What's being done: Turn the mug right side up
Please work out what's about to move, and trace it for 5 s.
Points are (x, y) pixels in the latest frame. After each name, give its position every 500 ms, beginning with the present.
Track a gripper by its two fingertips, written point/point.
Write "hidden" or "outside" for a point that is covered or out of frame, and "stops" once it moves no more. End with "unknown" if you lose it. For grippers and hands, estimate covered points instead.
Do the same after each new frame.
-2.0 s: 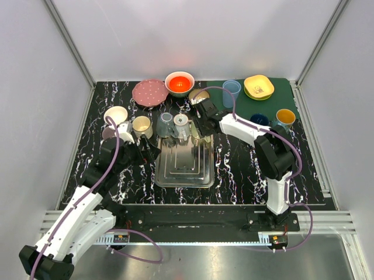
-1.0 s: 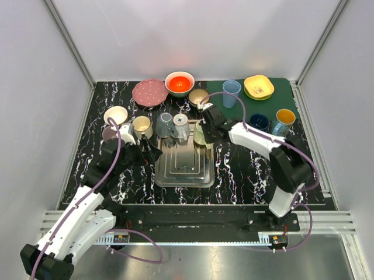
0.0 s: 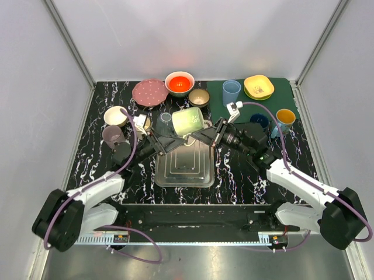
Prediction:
light green mug: (188, 122) (189, 117) (192, 114) (196, 117) (209, 120) (221, 123) (231, 127) (233, 126) stops
robot's left gripper: (184, 139)/(185, 139) (192, 132)/(191, 132) (197, 132)/(197, 132) (196, 136)/(197, 136) (193, 128)/(195, 128) (215, 137)/(217, 138) (224, 137)/(226, 138) (222, 138)/(230, 141) (194, 125)/(212, 130) (147, 137)/(169, 139) (140, 148)/(161, 149)
robot's right gripper: (193, 134)/(193, 134) (193, 130)/(193, 130) (194, 128)/(195, 128) (194, 134)/(199, 133) (227, 118)/(245, 122) (242, 120)/(262, 125) (239, 128)/(259, 132) (239, 130)/(259, 134) (238, 128)/(259, 132) (198, 139)/(212, 137) (183, 137)/(195, 133)

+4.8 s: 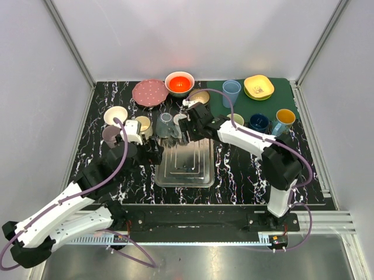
white footed mug: (182, 126) (182, 126) (182, 126) (185, 128) (188, 131) (189, 131) (189, 130) (189, 129) (194, 133) (195, 133) (189, 125)
robot's left gripper: (141, 146)/(163, 148) (139, 149)/(160, 150) (137, 150)/(158, 151) (138, 150)/(159, 151) (140, 151)/(161, 151) (141, 152)/(162, 153) (141, 153)/(162, 153) (141, 153)/(162, 153) (142, 153)/(162, 153) (152, 155)/(170, 155) (173, 151)/(180, 151)
robot's right gripper: (184, 139)/(197, 135) (184, 135)/(194, 131) (181, 131)/(189, 128) (184, 131)/(187, 130) (192, 136)/(194, 135) (194, 142)/(198, 140) (189, 139)/(199, 135) (190, 134)/(197, 131) (194, 133)/(194, 133) (201, 140)/(202, 140) (192, 129)/(192, 129)

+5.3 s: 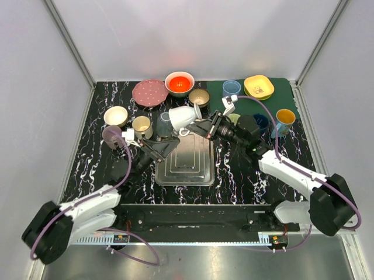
white footed mug: (184, 118) (185, 118) (187, 117) (185, 115) (157, 114) (98, 124) hidden (85, 134) stops
robot's left gripper: (177, 140)/(179, 140) (189, 134)/(189, 133) (191, 132)/(190, 131) (191, 131)/(191, 131) (161, 124)/(162, 124) (98, 140)/(100, 139) (88, 142)/(90, 140) (93, 145)/(94, 143) (89, 142)/(98, 134) (103, 128)/(115, 119) (116, 134)/(129, 128)
robot's right gripper: (189, 127)/(189, 127) (189, 129)/(189, 129) (191, 128)/(191, 128) (192, 129)/(193, 129) (193, 136)/(203, 135) (202, 138)/(215, 137) (204, 146)/(216, 144) (203, 148)/(216, 147) (200, 148)/(214, 147) (180, 133)/(194, 128) (175, 134)/(185, 123)

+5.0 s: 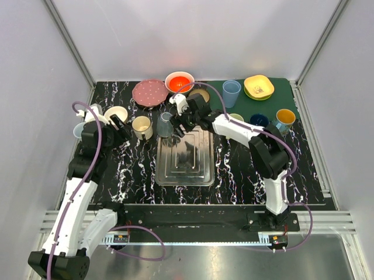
grey-blue mug: (167, 125) (167, 125) (167, 127) (173, 132) (182, 133) (183, 124) (182, 123) (182, 120) (181, 117) (183, 116) (187, 116)
robot's left gripper: (116, 134)/(129, 128) (118, 135)/(131, 129) (119, 136)/(132, 131) (120, 137)/(133, 131) (144, 142)/(155, 138) (171, 149)/(171, 148) (185, 135)/(184, 133) (180, 139)/(178, 141) (186, 143)/(186, 143) (191, 132)/(189, 131) (192, 133)/(191, 131)
robot's right gripper: (174, 132)/(183, 122) (172, 133)/(178, 125) (173, 129)/(173, 129) (181, 142)/(182, 142) (186, 144)/(186, 144) (186, 128)/(186, 128) (186, 131)/(186, 131) (188, 129)/(188, 129) (185, 127)/(186, 127) (187, 126)/(187, 126) (190, 128)/(190, 128)

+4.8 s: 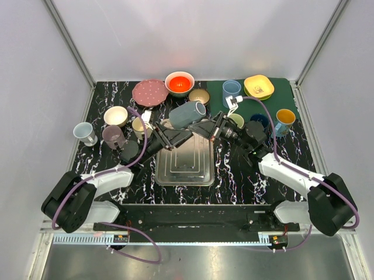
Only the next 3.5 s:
grey-blue mug: (187, 116) (187, 116) (187, 118) (186, 124) (219, 138) (234, 150) stops
robot's left gripper: (192, 132)/(190, 130) (189, 130)/(189, 130) (187, 133)/(187, 133) (179, 140)/(180, 140) (215, 151)/(217, 152) (225, 161)/(227, 162) (221, 155)/(230, 163) (173, 146)/(194, 155)
robot's right gripper: (189, 127)/(189, 127) (192, 127)/(192, 127) (190, 131)/(190, 130) (201, 140)/(211, 140) (250, 115)/(268, 119) (250, 125)/(269, 130) (247, 128)/(267, 132) (238, 125)/(258, 128)

